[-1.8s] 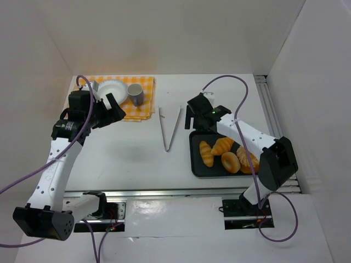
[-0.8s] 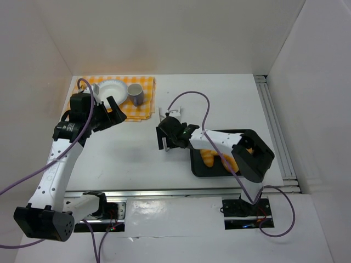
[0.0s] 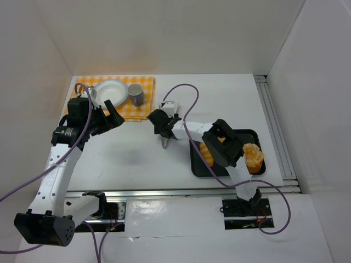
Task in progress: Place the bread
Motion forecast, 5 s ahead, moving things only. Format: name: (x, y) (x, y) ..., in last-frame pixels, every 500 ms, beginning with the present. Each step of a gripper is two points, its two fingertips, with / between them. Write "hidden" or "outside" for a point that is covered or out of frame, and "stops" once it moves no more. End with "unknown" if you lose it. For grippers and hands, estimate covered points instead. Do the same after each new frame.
metal tongs: (167, 125) (173, 119) (207, 136) (222, 144) (223, 147) (225, 149) (223, 140) (211, 124) (161, 101) (122, 93) (118, 101)
plump croissant: (222, 146) (222, 146) (222, 146) (222, 146) (222, 146) (223, 145) (218, 138) (203, 119) (147, 91) (104, 82) (101, 92)
robot's left gripper: (107, 126)/(123, 119) (107, 126)/(123, 120) (107, 126)/(124, 120) (109, 126)/(125, 120) (109, 126)/(125, 120) (110, 126)/(126, 121) (108, 121)/(125, 115) (97, 102)/(113, 93) (87, 98)/(101, 87) (78, 95)/(92, 82) (77, 96)/(91, 82)
robot's right gripper: (161, 129)/(173, 129) (172, 122)/(174, 122) (211, 137)/(217, 137) (217, 148)/(226, 150) (217, 153)/(229, 155) (223, 154)/(229, 155) (221, 143)/(227, 144) (212, 128)/(218, 128) (154, 91)/(159, 90) (118, 95)/(121, 93) (120, 108)/(123, 106)

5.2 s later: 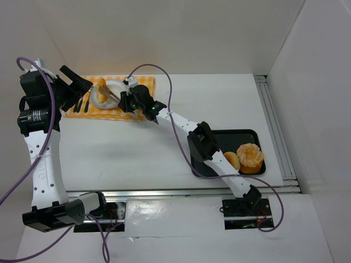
metal tongs: (118, 101) (119, 95) (136, 85) (197, 123) (216, 157) (215, 163) (213, 160) (182, 118) (127, 80) (125, 90) (126, 89)
plump croissant: (102, 91) (106, 94) stops
long striped bread roll: hidden hidden (206, 154) (206, 154) (206, 154) (207, 154) (203, 151) (167, 105) (109, 64) (109, 76) (110, 75)
robot's left gripper: (77, 96)/(91, 83) (77, 96)/(91, 83) (79, 96)/(93, 83) (83, 98)/(96, 86) (84, 98)/(98, 87) (85, 100)/(99, 88) (86, 100)/(99, 89) (85, 100)/(99, 89) (80, 90)/(94, 78) (76, 90)/(91, 78) (77, 92)/(92, 80)
robot's right gripper: (119, 105)/(123, 104) (116, 104)/(124, 101) (132, 82)/(140, 79) (191, 123)/(201, 122) (213, 157)/(222, 159) (213, 164)/(225, 167) (213, 165)/(219, 166) (177, 116)/(183, 116) (127, 83)/(133, 82) (125, 93)/(130, 93) (126, 93)/(130, 93)

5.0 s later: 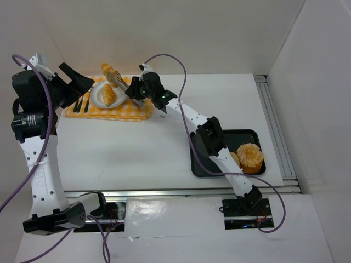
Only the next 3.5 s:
metal tongs: (126, 89) (125, 94) (124, 93) (128, 93) (160, 88) (172, 127) (170, 141) (168, 142)
long striped bread roll: (110, 75) (110, 82) (115, 86) stops
robot's left gripper: (77, 92)/(92, 80) (77, 92)/(92, 80) (77, 92)/(92, 80) (77, 92)/(92, 80) (79, 96)/(94, 84) (81, 100)/(96, 88) (83, 102)/(98, 90) (83, 102)/(98, 91)
robot's right gripper: (126, 93)/(130, 93) (124, 97)/(131, 97) (123, 98)/(130, 97) (122, 98)/(129, 97) (153, 92)/(163, 91) (176, 138)/(186, 137) (163, 145)/(179, 143) (187, 118)/(206, 121)

